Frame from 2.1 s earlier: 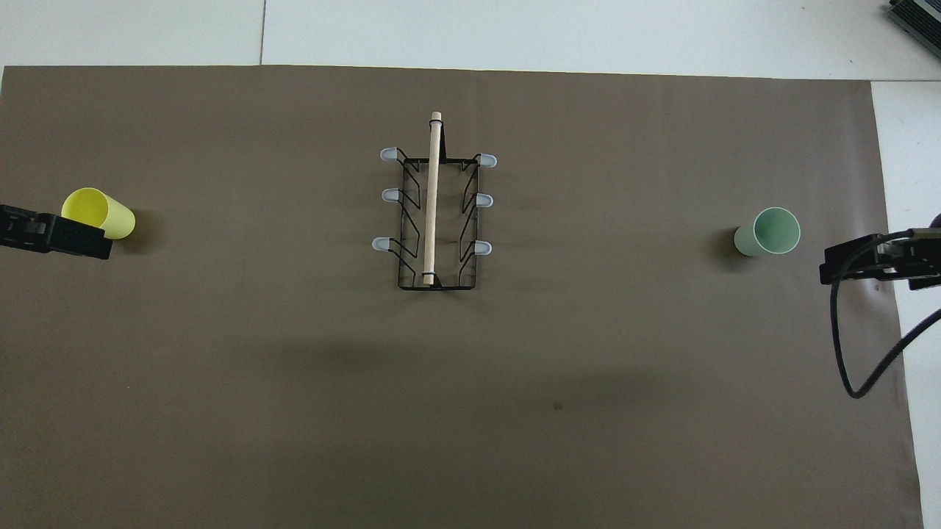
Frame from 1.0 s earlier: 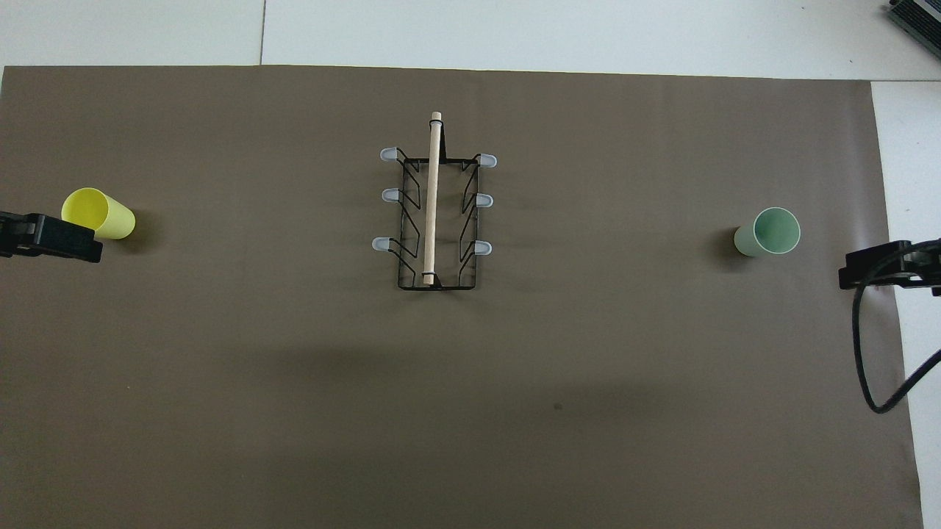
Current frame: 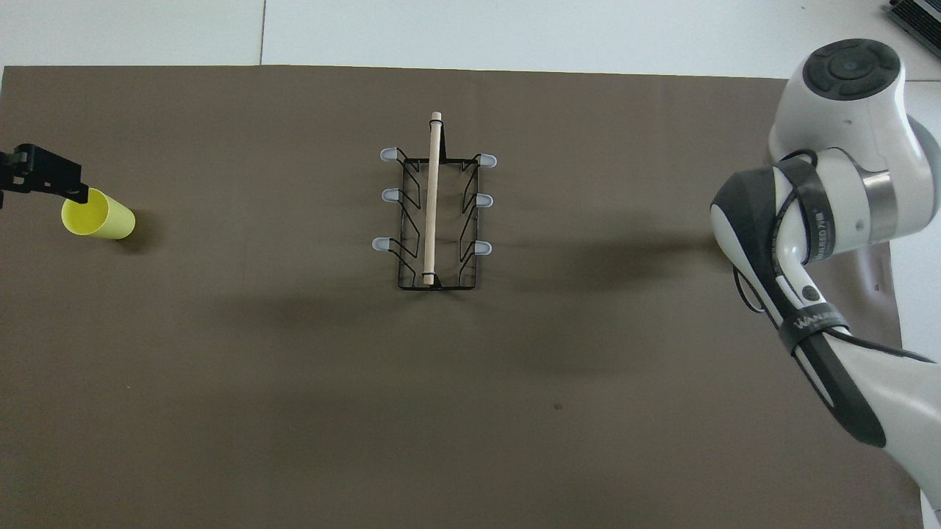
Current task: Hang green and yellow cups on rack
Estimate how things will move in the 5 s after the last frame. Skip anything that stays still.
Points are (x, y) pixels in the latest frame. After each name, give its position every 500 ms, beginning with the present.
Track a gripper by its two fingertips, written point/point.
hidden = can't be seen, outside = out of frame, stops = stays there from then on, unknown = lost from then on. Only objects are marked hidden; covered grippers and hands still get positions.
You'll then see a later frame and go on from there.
green cup: hidden hidden (767, 232) (767, 232) (767, 232) (769, 233) (773, 233) (794, 222) (753, 220) (704, 217) (660, 205)
robot's left gripper: (78, 196)/outside (65, 154)/outside (63, 153)/(13, 189) (54, 151)/(24, 198) (55, 162)/(50, 215) (53, 191)/(64, 242) (70, 209)/(88, 256) (85, 206)/(109, 248) (104, 196)/(129, 239) (110, 192)/(134, 234) (107, 182)/(125, 213)
robot's right gripper: (811, 191)/(757, 226) (766, 178)/(758, 234) (740, 199)/(753, 251) (743, 211)/(755, 261) (757, 205)/(767, 255) (763, 210)/(771, 256) (764, 209)/(766, 246) (777, 205)/(769, 244) (764, 203)/(746, 243) (715, 204)/(691, 238) (661, 177)/(633, 208)

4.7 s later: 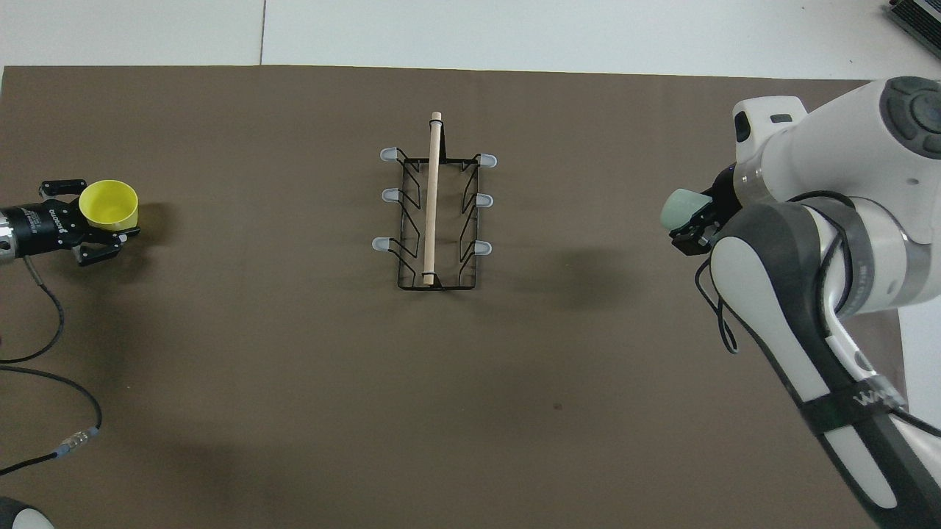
yellow cup: (109, 206) (88, 193) (67, 181) (68, 175) (122, 176) (176, 179) (236, 189) (293, 203) (312, 212) (331, 220) (348, 220)
green cup: (691, 215) (645, 201) (599, 187) (561, 190) (526, 209) (506, 216) (505, 210) (501, 212) (489, 222) (477, 233) (476, 237)
robot's left gripper: (118, 195)/(136, 228) (91, 169)/(111, 202) (62, 157)/(78, 198) (70, 151)/(77, 197) (111, 146)/(110, 195) (182, 148)/(166, 194) (236, 142)/(206, 180) (305, 174)/(268, 203) (327, 189)/(291, 215) (344, 190)/(306, 214) (359, 192)/(323, 215)
robot's right gripper: (702, 199)/(677, 233) (638, 165)/(609, 196) (593, 151)/(566, 180) (561, 173)/(534, 201) (521, 198)/(492, 223) (504, 196)/(475, 224) (514, 181)/(483, 213) (496, 199)/(466, 231) (479, 213)/(451, 245) stops

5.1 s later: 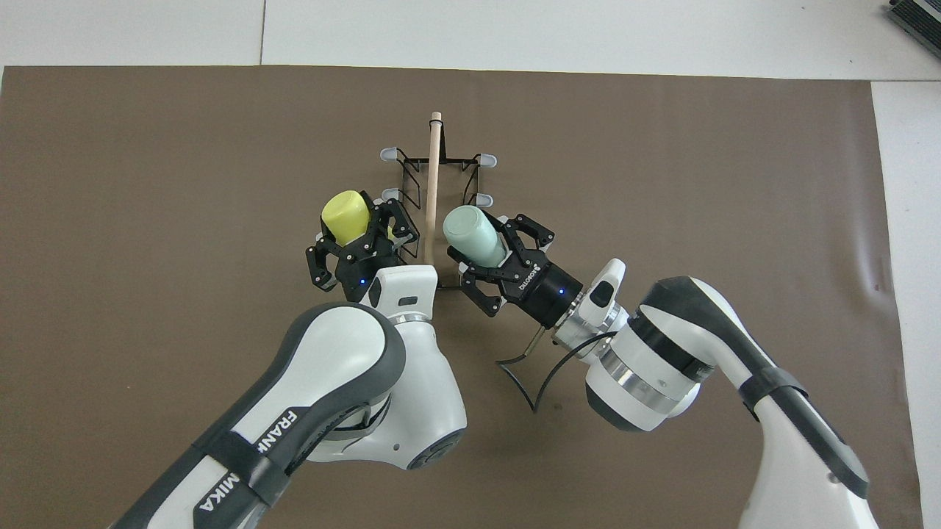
yellow cup: (350, 220) (369, 229) (378, 233) (384, 242) hidden hidden (388, 248) stops
robot's left gripper: (361, 191)/(325, 214) (379, 200)/(345, 223) (387, 203)/(353, 226) (395, 198)/(348, 230) (393, 190)/(344, 225) (372, 166)/(314, 198) (314, 125)/(246, 148) (250, 129)/(171, 132) (156, 167)/(79, 160) (117, 237)/(39, 230) (121, 260)/(40, 249)
robot's right gripper: (478, 215)/(450, 248) (474, 222)/(448, 255) (487, 211)/(451, 256) (530, 192)/(489, 236) (596, 169)/(556, 218) (673, 154)/(637, 208) (752, 161)/(723, 218) (816, 166)/(781, 219) (832, 166)/(785, 215) (786, 214)/(724, 243) (846, 254)/(765, 264)

